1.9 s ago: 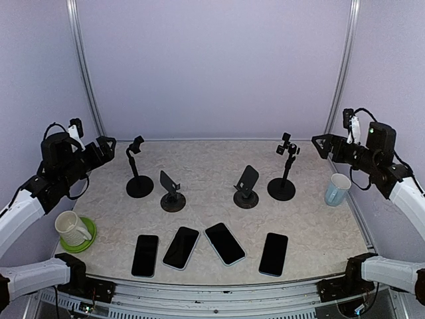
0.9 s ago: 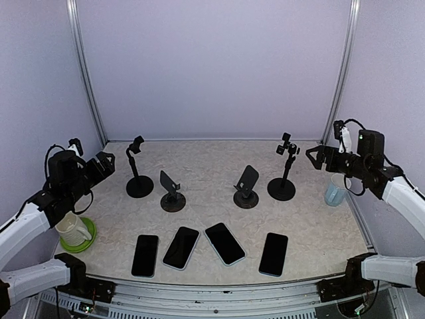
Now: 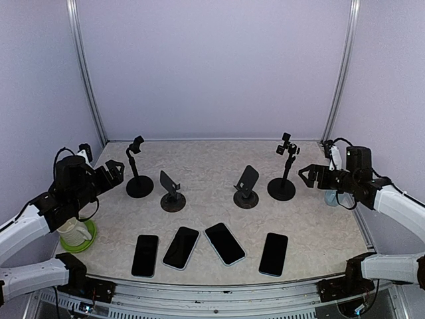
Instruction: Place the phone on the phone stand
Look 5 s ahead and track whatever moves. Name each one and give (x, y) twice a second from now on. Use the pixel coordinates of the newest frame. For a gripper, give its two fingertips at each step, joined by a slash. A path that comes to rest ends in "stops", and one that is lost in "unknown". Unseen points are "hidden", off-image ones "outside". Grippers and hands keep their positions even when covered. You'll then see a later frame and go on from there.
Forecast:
short black plate phone stand: (171, 193) (171, 193) (171, 193) (171, 193) (171, 193) (171, 193) (172, 193) (173, 192) (176, 190) (194, 179) (201, 181)
robot's left gripper: (102, 177)/(122, 165) (105, 186)/(125, 174) (109, 195)/(130, 184) (115, 203)/(137, 194) (126, 204)/(148, 197) (141, 193)/(159, 187) (158, 180)/(169, 177) (164, 176)/(167, 175) (168, 175)/(168, 175) (184, 162)/(184, 162) (198, 169)/(198, 169)
robot's right gripper: (299, 172)/(318, 174) (301, 175)/(321, 178) (300, 175)/(319, 178) (298, 176)/(317, 179) (298, 177)/(317, 180) (298, 177)/(317, 180) (297, 177)/(317, 180) (297, 180)/(316, 183) stops

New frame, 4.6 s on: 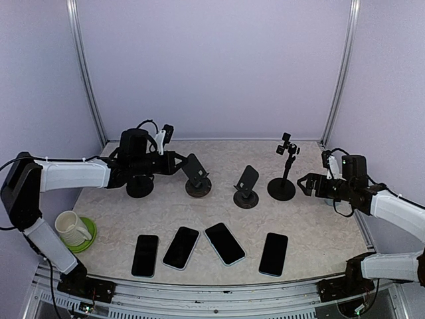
short black plate phone stand: (197, 177) (202, 182) (203, 185) stops
robot's left gripper: (187, 161)/(187, 161) (198, 168)/(199, 168) (200, 166)/(201, 166) (196, 161)/(203, 162) (184, 146)/(204, 148) (134, 125)/(159, 118) (113, 143)/(133, 132) (117, 153)/(130, 140) (124, 144)/(137, 135) (133, 139)/(143, 134) (134, 139)/(142, 136)

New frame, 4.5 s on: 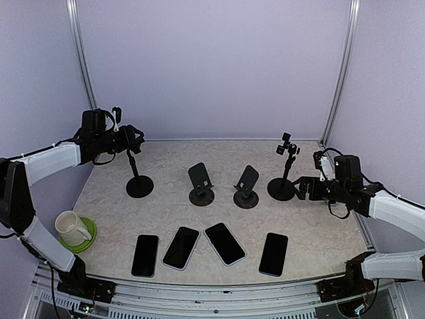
tall black curved-neck phone stand: (138, 173) (139, 173) (139, 173) (139, 173) (141, 172) (147, 168) (147, 167) (147, 167) (148, 167) (153, 164) (173, 156)
robot's left gripper: (133, 140)/(142, 135) (134, 139)/(142, 136) (135, 139)/(142, 136) (137, 138)/(141, 137) (138, 137)/(142, 135) (153, 129)/(157, 128) (151, 124)/(162, 120) (146, 131)/(161, 126) (150, 133)/(158, 131) (155, 130)/(160, 129) (176, 120)/(180, 118)

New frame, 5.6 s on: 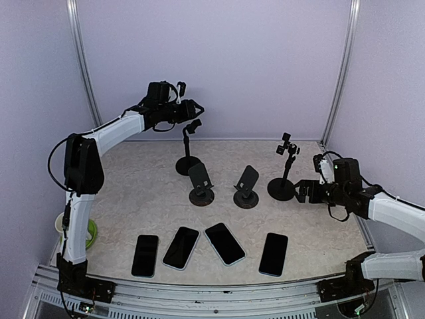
short black plate phone stand: (201, 185) (201, 185) (201, 185) (201, 185) (202, 185) (202, 185) (187, 174) (162, 165) (141, 158) (130, 158) (123, 163)
robot's left gripper: (194, 114)/(203, 110) (179, 116)/(196, 109) (176, 142)/(193, 141) (189, 162)/(201, 162) (193, 169)/(198, 169) (195, 171)/(195, 171) (187, 166)/(187, 166) (159, 155)/(159, 155) (134, 146)/(134, 147) (125, 148)/(125, 148) (116, 150)/(116, 150)

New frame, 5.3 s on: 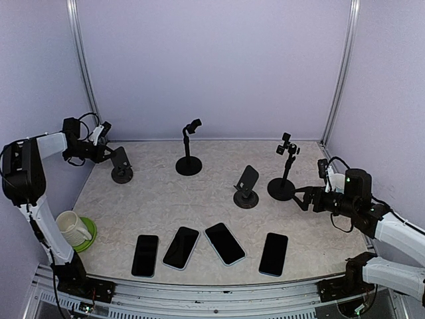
robot's left gripper: (115, 154)/(115, 154) (114, 148)/(115, 148) (111, 148)/(113, 149) (103, 149)/(106, 150) (99, 142)/(102, 143) (100, 114)/(116, 118) (115, 115)/(139, 119) (130, 149)/(154, 152) (147, 163)/(168, 166) (152, 171)/(173, 175) (150, 173)/(170, 176)
robot's right gripper: (290, 193)/(306, 192) (290, 193)/(306, 192) (290, 193)/(306, 192) (290, 193)/(306, 192) (290, 193)/(306, 192) (290, 194)/(307, 193) (290, 196)/(308, 196) (291, 193)/(309, 194) (295, 183)/(315, 184) (294, 166)/(313, 167) (285, 153)/(303, 152)

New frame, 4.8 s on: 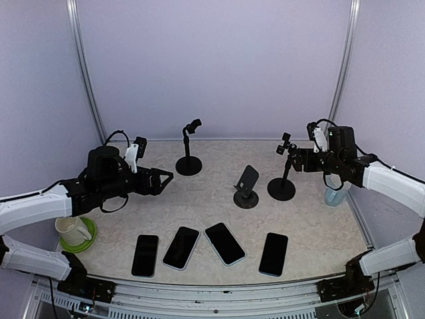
tall black clamp phone stand: (284, 173) (284, 173) (282, 172) (277, 170) (258, 154) (245, 152) stops
robot's left gripper: (152, 172)/(172, 176) (149, 172)/(169, 176) (150, 173)/(170, 177) (151, 174)/(170, 177) (151, 175)/(171, 177) (152, 176)/(171, 178) (152, 177)/(172, 179) (152, 180)/(171, 182) (151, 181)/(170, 183) (149, 180)/(168, 182) (138, 173)/(158, 173)
robot's right gripper: (288, 157)/(306, 157) (283, 153)/(297, 151) (282, 151)/(292, 149) (277, 147)/(282, 145) (258, 131)/(262, 129) (242, 135)/(245, 132) (237, 137)/(246, 129) (244, 122)/(262, 112) (254, 129)/(275, 119) (246, 156)/(267, 144) (249, 171)/(265, 165)

